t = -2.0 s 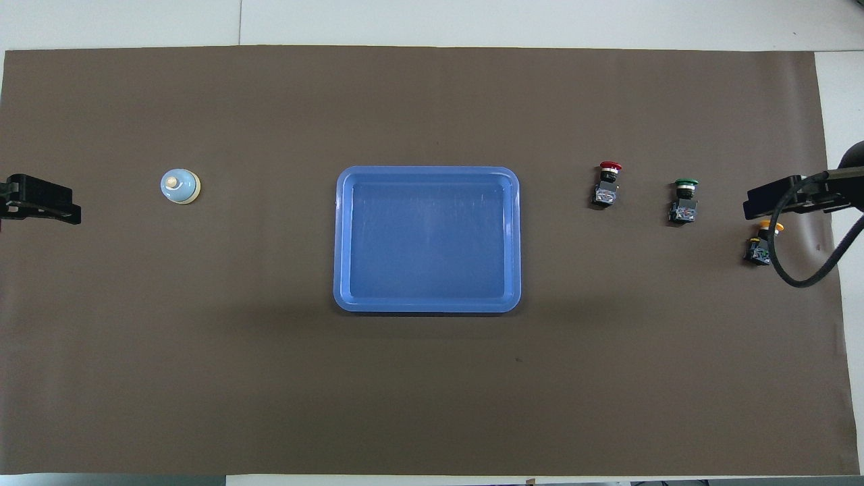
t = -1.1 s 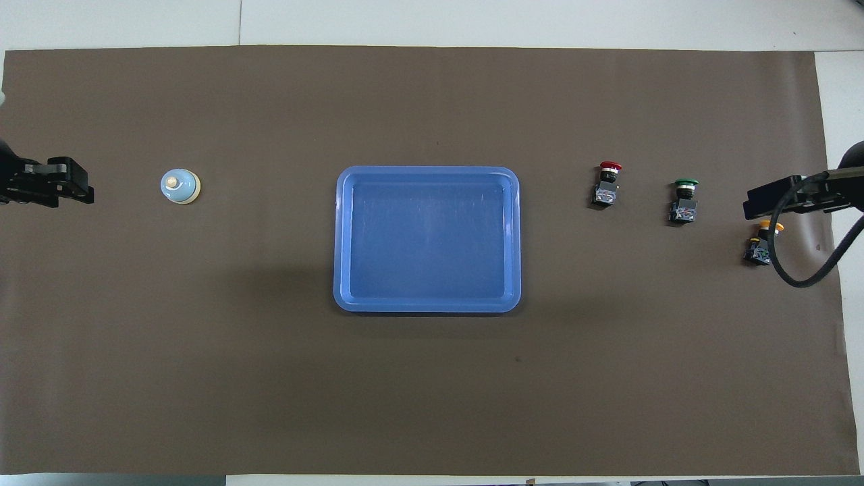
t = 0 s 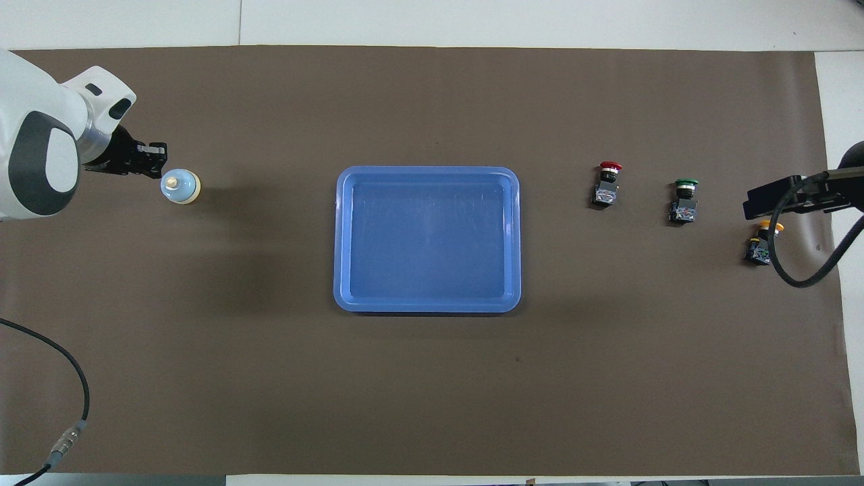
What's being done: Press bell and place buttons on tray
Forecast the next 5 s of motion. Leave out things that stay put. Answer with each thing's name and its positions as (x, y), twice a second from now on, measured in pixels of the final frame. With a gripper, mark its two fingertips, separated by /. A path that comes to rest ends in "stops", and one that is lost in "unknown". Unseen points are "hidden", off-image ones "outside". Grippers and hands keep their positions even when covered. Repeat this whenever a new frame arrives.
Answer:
red push button: (607, 185) (607, 185) (607, 185) (607, 185) (607, 185) (607, 185) (607, 185) (607, 185) (607, 185) (601, 179) (535, 162)
robot's left gripper: (155, 175)/(154, 175) (164, 183)/(164, 183) (134, 172)/(125, 173) (69, 189)/outside (60, 218)/outside (68, 227)/outside stops
robot's right gripper: (825, 203)/(751, 209) (825, 203)/(751, 209) (834, 203)/(760, 208) (829, 206)/(755, 212) (776, 203)/(708, 201) (681, 190)/(626, 183) (643, 192)/(596, 185) (633, 190)/(588, 183) (616, 191)/(588, 185) (615, 183)/(596, 179) (556, 181)/(533, 178)

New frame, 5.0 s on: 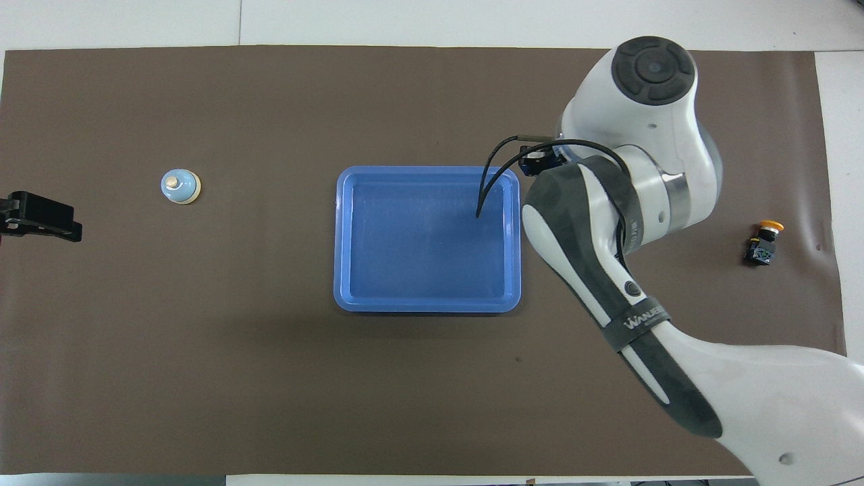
red push button: (540, 158) (482, 206) (481, 219) hidden (481, 236) stops
green push button: hidden (684, 201) (684, 201) (684, 201) hidden (684, 201) (684, 201) (684, 201) (682, 201) (649, 192) (562, 169)
robot's right gripper: (566, 177)/(543, 174) (499, 214)/(477, 212) (490, 240)/(470, 238) (507, 237)/(463, 232) (629, 192)/(575, 177) (748, 188)/(695, 177) (722, 189)/(675, 179) (698, 194)/(658, 187) (686, 194)/(670, 191) (683, 184)/(667, 182) (605, 156)/(587, 152)

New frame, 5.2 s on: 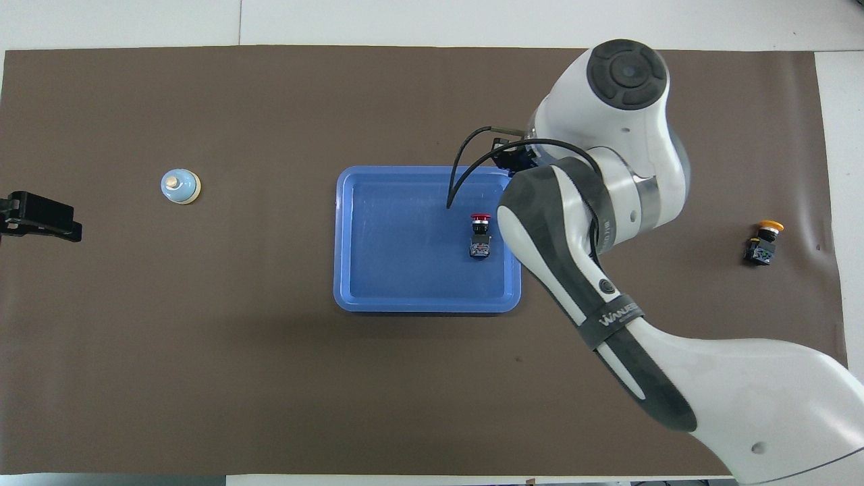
green push button: (520, 158) (455, 206) (433, 243) (435, 254) stops
yellow push button: (764, 243) (764, 243) (764, 243) (764, 243) (764, 243) (764, 243) (764, 243) (764, 243) (764, 243) (764, 243) (748, 226)
robot's right gripper: (534, 173)/(516, 169) (439, 214)/(422, 211) (442, 240)/(426, 238) (454, 245)/(414, 236) (549, 193)/(499, 173) (721, 173)/(668, 155) (784, 209)/(733, 195) (792, 237)/(744, 222) (787, 247)/(741, 233) (775, 247)/(748, 240) (761, 235)/(741, 231)

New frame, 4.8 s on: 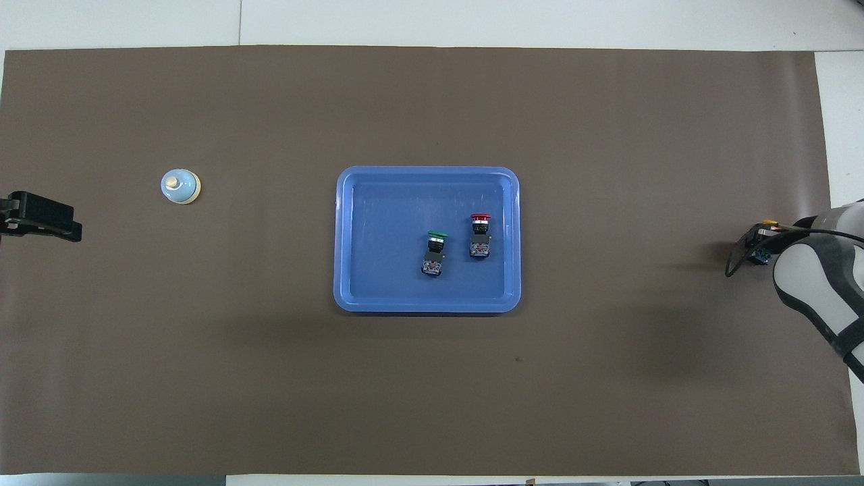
yellow push button: (763, 243) (722, 199) (565, 184) (423, 201) hidden hidden (389, 239) stops
robot's left gripper: (67, 233)/outside (67, 233)/outside (67, 233)/outside (67, 233)/outside (67, 233)/outside (67, 233)/outside (67, 233)/outside (67, 233)/outside (67, 233)/outside (67, 234)/outside (70, 215)/(35, 219)
robot's right gripper: (767, 244)/(747, 239) (731, 204)/(709, 200) (581, 192)/(557, 187) (448, 218)/(426, 216) (400, 235)/(380, 237) (399, 238)/(379, 242) (423, 232)/(375, 237) (550, 165)/(492, 156) (686, 148)/(622, 143) (807, 158)/(739, 158) (851, 221)/(775, 223)

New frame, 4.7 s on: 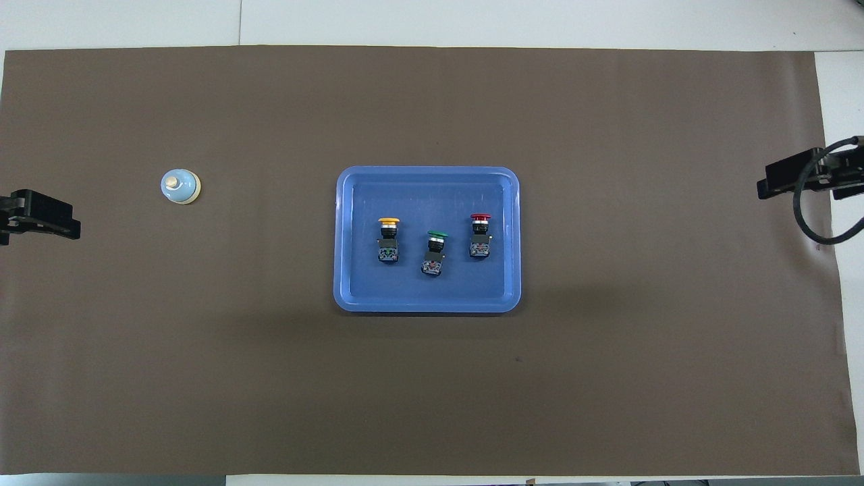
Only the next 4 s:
robot's left gripper: (66, 230)/outside (84, 193)/(81, 194) (145, 175)/(145, 176) (160, 180)/(160, 180) (163, 182)/(162, 183) (155, 183)/(154, 183) (84, 174)/(45, 180) (54, 210)/outside (69, 229)/outside
robot's right gripper: (837, 192)/(766, 192) (846, 224)/(771, 226) (843, 223)/(769, 225) stops

